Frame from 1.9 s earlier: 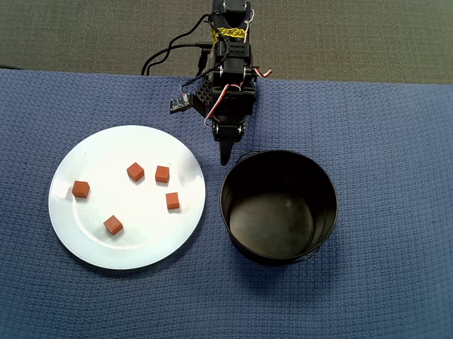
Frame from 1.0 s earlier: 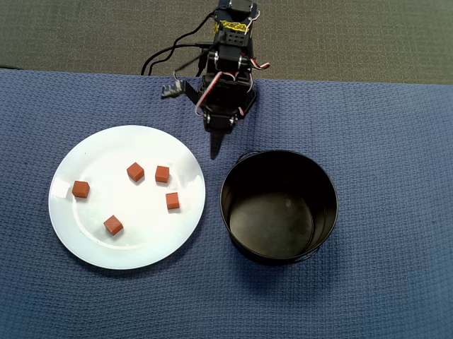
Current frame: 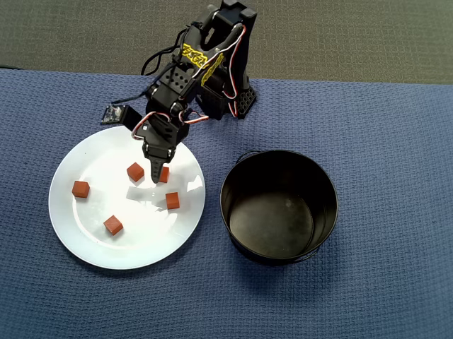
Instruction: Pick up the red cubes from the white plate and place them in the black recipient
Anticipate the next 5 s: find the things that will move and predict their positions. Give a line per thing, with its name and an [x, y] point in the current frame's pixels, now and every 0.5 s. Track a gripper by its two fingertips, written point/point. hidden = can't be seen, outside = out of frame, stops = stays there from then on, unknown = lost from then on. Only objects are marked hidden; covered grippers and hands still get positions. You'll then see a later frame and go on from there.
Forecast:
red cube: [162, 174] [162, 174] [169, 168] [230, 168] [278, 195] [297, 206] [297, 206] [297, 206] [297, 206] [296, 203] [292, 195]
red cube: [172, 201] [172, 201] [172, 201] [172, 201] [172, 201] [172, 201] [172, 201] [171, 198] [173, 181] [252, 192] [279, 252]
gripper: [162, 164]/[159, 176] [162, 169]/[161, 176] [158, 163]/[157, 165] [238, 166]/[238, 168] [193, 172]/[194, 188] [159, 185]/[163, 202] [165, 193]/[170, 207] [168, 192]/[170, 199] [170, 181]/[170, 183] [262, 178]/[268, 185] [175, 172]/[182, 188]

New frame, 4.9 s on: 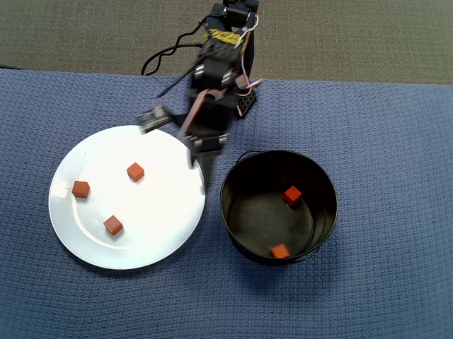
red cube: [135, 172] [135, 172] [135, 172] [134, 171] [152, 169] [194, 168] [257, 185] [282, 206] stops
gripper: [195, 173]/[203, 190] [146, 163]/[158, 176] [145, 163]/[159, 174] [132, 167]/[144, 177] [121, 178]/[123, 180] [190, 168]/[191, 170] [250, 174]/[266, 189] [141, 175]/[146, 193] [129, 199]/[138, 214] [113, 214]/[125, 225] [103, 218]/[112, 228]

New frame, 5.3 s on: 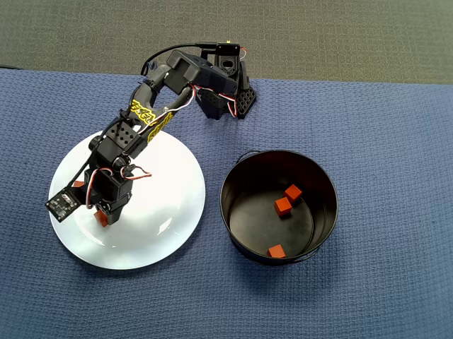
red cube: [103, 217] [179, 217] [254, 216] [298, 216] [295, 214] stops
gripper: [102, 216]/[104, 218] [135, 198]/[136, 200] [255, 192]/[260, 195] [164, 187]/[179, 204] [105, 168]/[123, 182] [83, 171]/[98, 183] [87, 173]/[86, 189] [87, 179]/[83, 195] [82, 185]/[79, 198] [78, 183]/[75, 192] [77, 183]/[76, 189]

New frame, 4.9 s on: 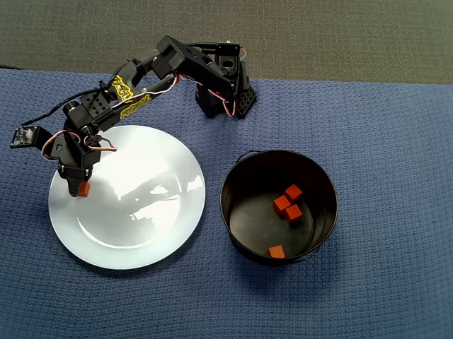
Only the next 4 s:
red cube: [293, 213] [293, 213] [293, 213] [293, 213] [294, 213] [301, 210] [304, 208] stops
red cube: [81, 189] [83, 187] [92, 183] [106, 179] [136, 183] [230, 220] [286, 243] stops
gripper: [77, 183]/[76, 189] [77, 183]/[76, 188] [84, 182]/[83, 187] [83, 178]/[82, 180] [138, 181]/[138, 182] [269, 187]/[273, 194] [203, 172]/[205, 180] [191, 161]/[191, 161] [196, 164]/[196, 164]

